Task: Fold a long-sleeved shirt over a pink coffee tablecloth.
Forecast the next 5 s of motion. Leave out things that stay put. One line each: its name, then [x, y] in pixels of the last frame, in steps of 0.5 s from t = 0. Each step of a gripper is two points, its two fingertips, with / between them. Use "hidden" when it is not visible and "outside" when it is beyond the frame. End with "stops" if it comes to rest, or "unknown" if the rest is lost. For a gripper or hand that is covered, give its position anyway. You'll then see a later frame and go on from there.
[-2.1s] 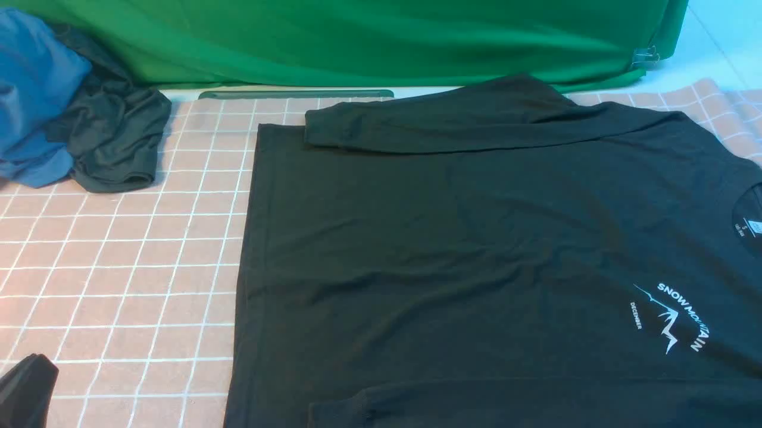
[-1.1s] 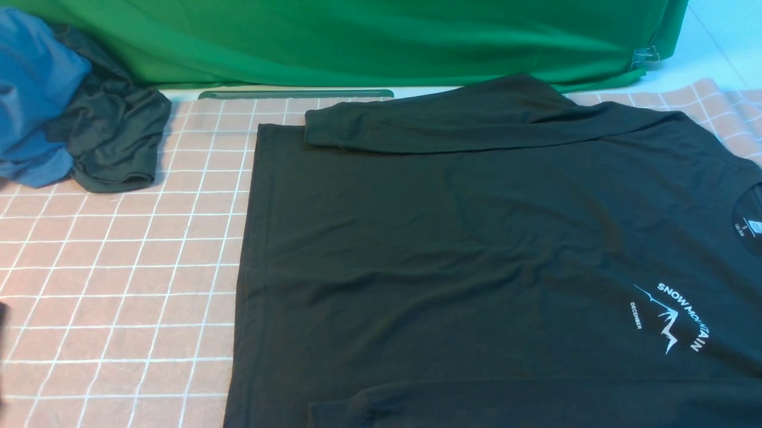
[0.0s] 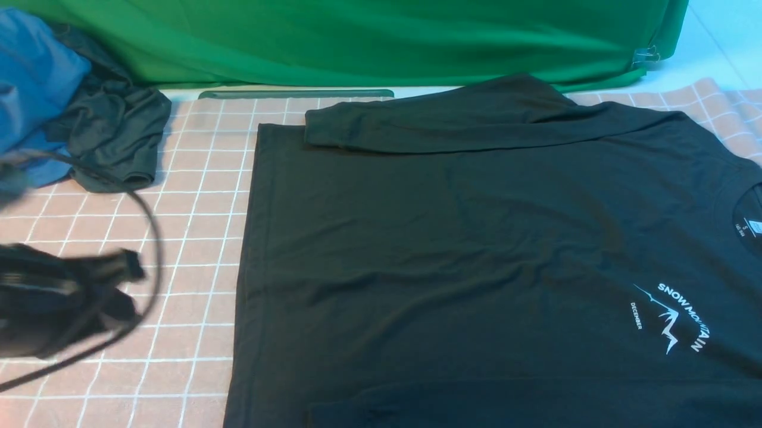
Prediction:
dark long-sleeved shirt: [500, 269] [500, 269] [500, 269] [500, 269] [500, 269] [500, 269] [500, 269] [500, 269] [500, 269] [490, 256] [484, 250]
robot's left gripper: [118, 308]/[120, 307] [273, 412]/[275, 412] [295, 410]/[318, 414] [299, 392]/[346, 407] [302, 407]/[337, 420] [317, 415]/[320, 416] [332, 351]/[335, 352] [325, 231]/[328, 232] [342, 172]/[345, 173] [315, 143]/[317, 143] [317, 113]/[320, 113]

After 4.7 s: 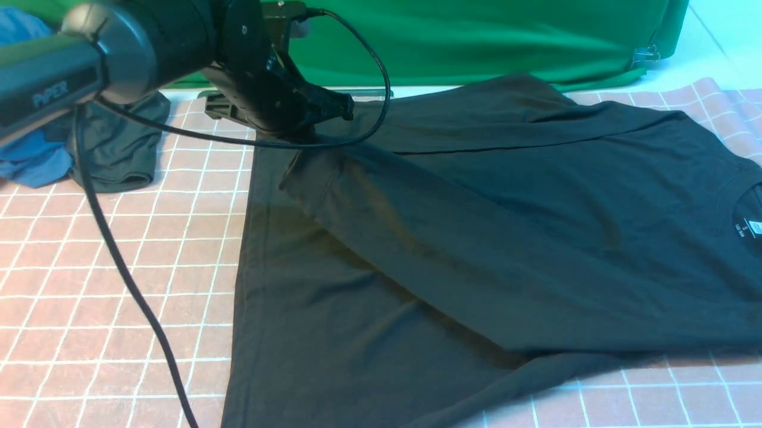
dark long-sleeved shirt: [485, 250] [484, 250] [483, 250] [483, 250] [483, 250] [486, 253] [488, 256] [489, 257] [491, 260] stops
robot's left gripper: [308, 135]/[311, 135] [311, 112]/[313, 113] [302, 94]/[317, 98] [302, 178]/[311, 177] [327, 368]/[328, 368] [306, 383]/[307, 384] [308, 370]/[310, 371] [307, 367]/[309, 367] [308, 357]/[310, 357] [311, 351]/[312, 351] [314, 357]/[315, 357]
robot's right gripper: outside outside outside [738, 312]/[751, 311] [632, 296]/[636, 295] [623, 362]/[627, 361] [646, 368]/[652, 367] [578, 364]/[619, 353] [623, 377]/[628, 376] [651, 421]/[676, 414] [741, 290]/outside

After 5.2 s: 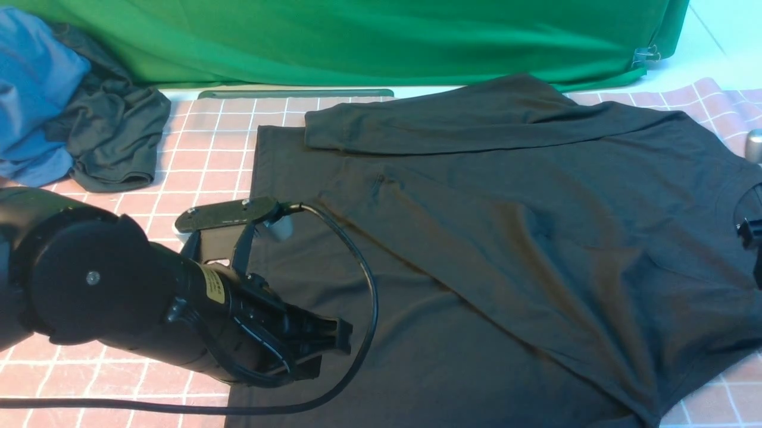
robot's left gripper: [312, 362]/[314, 362] [312, 363]/[314, 363] [313, 359]/[315, 359] [313, 356]/[315, 356] [314, 350]/[316, 350] [313, 347]/[315, 347] [314, 345]/[315, 345] [281, 355]/[282, 355] [233, 408]/[234, 408] outside outside
robot's right gripper: [761, 278]/outside [735, 295]/outside outside outside [744, 305]/outside outside outside outside [699, 369]/[703, 368] [639, 358]/[642, 357] [655, 261]/[660, 259]

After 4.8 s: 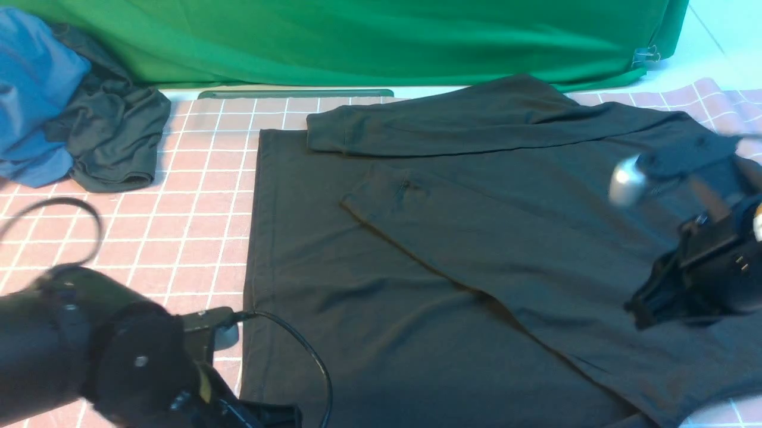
dark long-sleeved shirt: [501, 266] [498, 269] [488, 274] [479, 279] [479, 279] [479, 279] [479, 279] [479, 278] [478, 281] stops
robot's left gripper: outside outside outside [136, 423]/[164, 423] [218, 137]/[220, 136] [278, 124]/[311, 116] [287, 150]/[316, 147] [289, 103]/[291, 103] [286, 108]/[289, 107] [277, 196]/[280, 196] [268, 251]/[271, 251]
robot's right gripper: [640, 299]/[644, 298] [680, 278]/[685, 276] [741, 300]/[749, 297] outside outside outside outside [761, 311]/outside [758, 305]/outside stops

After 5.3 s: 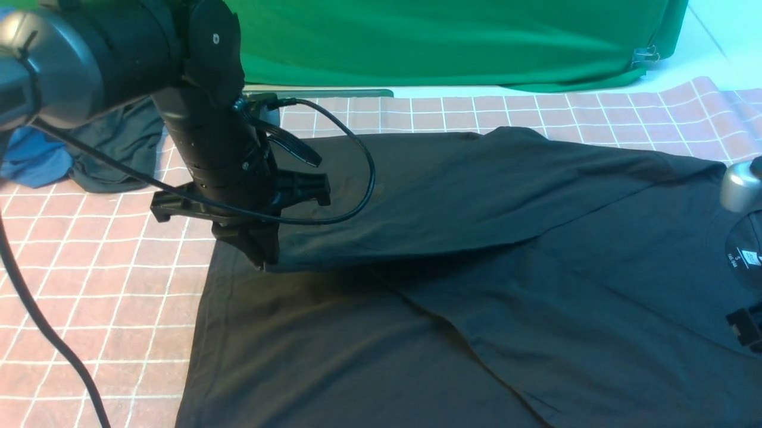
dark long-sleeved shirt: [477, 287] [477, 288] [477, 288] [477, 288] [477, 288] [474, 290] [473, 290] [474, 292] [477, 293] [482, 279] [485, 243]
robot's left gripper: [267, 255]/[271, 255] [231, 261]/[267, 261] [196, 389]/[200, 389] outside outside outside outside outside outside [184, 314]/[188, 314] [210, 164]/[213, 164]
robot's right gripper: [753, 329]/outside outside outside outside outside outside outside outside outside outside outside

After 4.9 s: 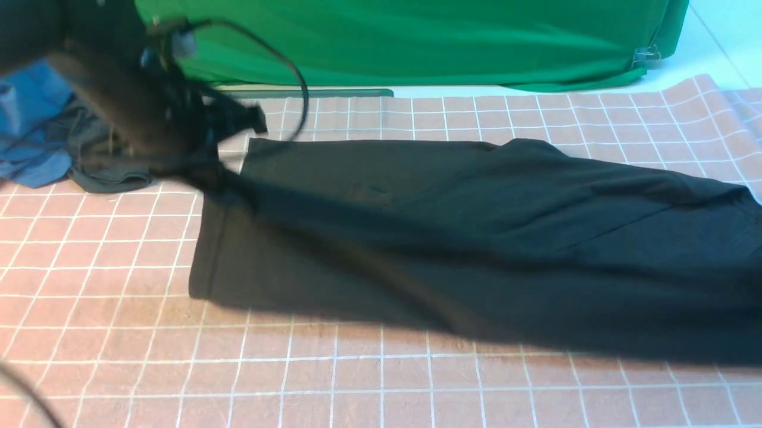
dark long-sleeved shirt: [486, 245] [484, 236] [483, 233] [483, 233] [475, 222] [473, 218] stops
robot's left gripper: [211, 179]/[214, 178] [218, 174]/[221, 173] [220, 168]/[223, 167] [221, 169]/[224, 168] [219, 135]/[222, 134] [227, 146]/[230, 145] [235, 141]/[239, 139] [213, 116]/[238, 109] [287, 160]/[288, 160] [290, 154]/[292, 154] [272, 250]/[273, 250]
robot's right gripper: outside [752, 228]/outside [570, 202]/[604, 179] [515, 221]/[534, 202] [532, 154]/[536, 150] [515, 132]/[519, 129] [503, 140]/[511, 134] [503, 99]/[521, 88] [581, 79]/[583, 77] [701, 98]/[706, 96] [671, 189]/[699, 178]

